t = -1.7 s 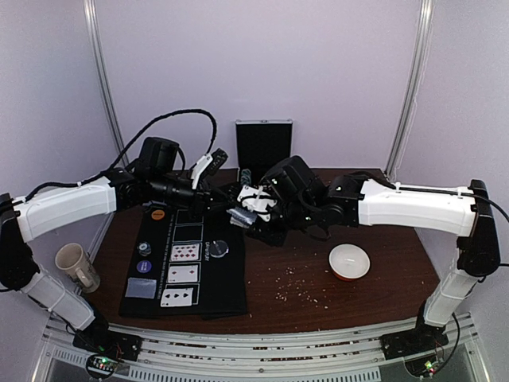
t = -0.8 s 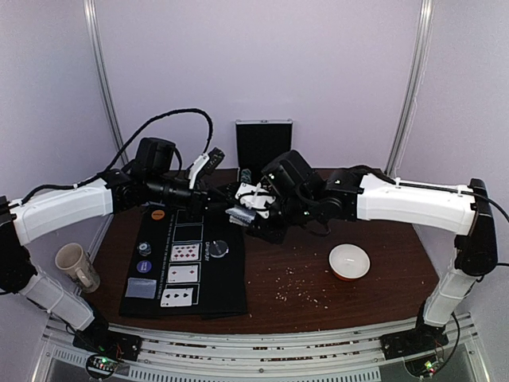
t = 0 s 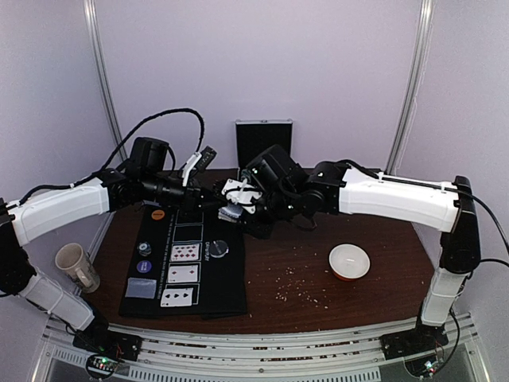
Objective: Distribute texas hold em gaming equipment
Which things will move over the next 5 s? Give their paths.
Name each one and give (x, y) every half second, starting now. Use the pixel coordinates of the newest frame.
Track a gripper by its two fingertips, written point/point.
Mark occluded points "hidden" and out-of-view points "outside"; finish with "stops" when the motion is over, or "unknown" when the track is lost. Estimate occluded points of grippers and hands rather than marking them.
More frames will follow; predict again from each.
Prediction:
blue-backed playing card: (231, 210) (231, 209) (230, 209) (228, 208) (228, 208) (227, 208) (225, 207) (221, 205) (207, 198) (194, 193) (186, 199)
left gripper: (227, 193)/(223, 206) (226, 195)/(223, 207) (226, 196)/(223, 208) (227, 200)/(225, 209) (225, 199)/(223, 205) (222, 198)/(221, 202) (218, 196)/(216, 201) (213, 195)/(211, 199) (197, 192)/(196, 196) (184, 190)/(183, 194) (176, 198)/(175, 202)

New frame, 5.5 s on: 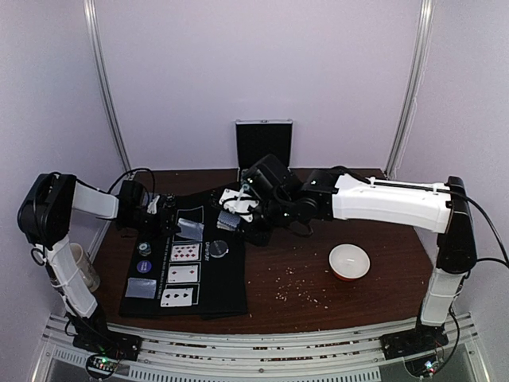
deck of blue-backed cards: (230, 220) (232, 220) (233, 220) (232, 219) (228, 217) (226, 217) (227, 217) (232, 220) (245, 230) (252, 237) (255, 243)
blue-backed playing card: (230, 218) (232, 218) (233, 218) (232, 216) (228, 214) (226, 214) (224, 211) (213, 199) (195, 199) (191, 216) (190, 216)
left gripper: (181, 228)/(180, 231) (178, 227)/(178, 232) (177, 218)/(176, 225) (194, 190)/(191, 203) (220, 197)/(217, 209) (223, 202)/(221, 210) (217, 198)/(215, 204) (202, 190)/(201, 194) (184, 196)/(183, 199) (182, 213)/(181, 217) (181, 211)/(179, 217)
right gripper: (227, 211)/(237, 229) (229, 211)/(238, 229) (231, 211)/(239, 229) (229, 209)/(238, 228) (227, 207)/(235, 226) (225, 208)/(234, 226) (226, 208)/(234, 226) (230, 212)/(239, 229) (241, 222)/(250, 239) (248, 229)/(257, 245) (251, 234)/(259, 251)

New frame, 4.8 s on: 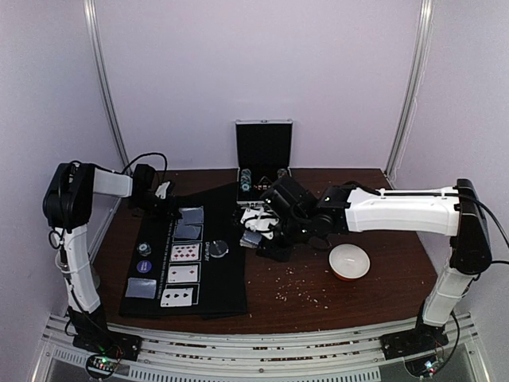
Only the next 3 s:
deck of blue-backed cards: (253, 239) (258, 250) (267, 269) (269, 271) (271, 273) (273, 275) (275, 277)
left gripper: (181, 213)/(181, 217) (180, 206)/(177, 213) (173, 189)/(170, 196) (163, 186)/(162, 195) (154, 183)/(153, 195) (145, 179)/(145, 194) (136, 176)/(136, 193)
right gripper: (249, 230)/(258, 247) (253, 242)/(262, 258) (263, 257)/(272, 272) (288, 235)/(295, 250) (313, 212)/(318, 227) (337, 190)/(340, 205) (362, 167)/(363, 183)

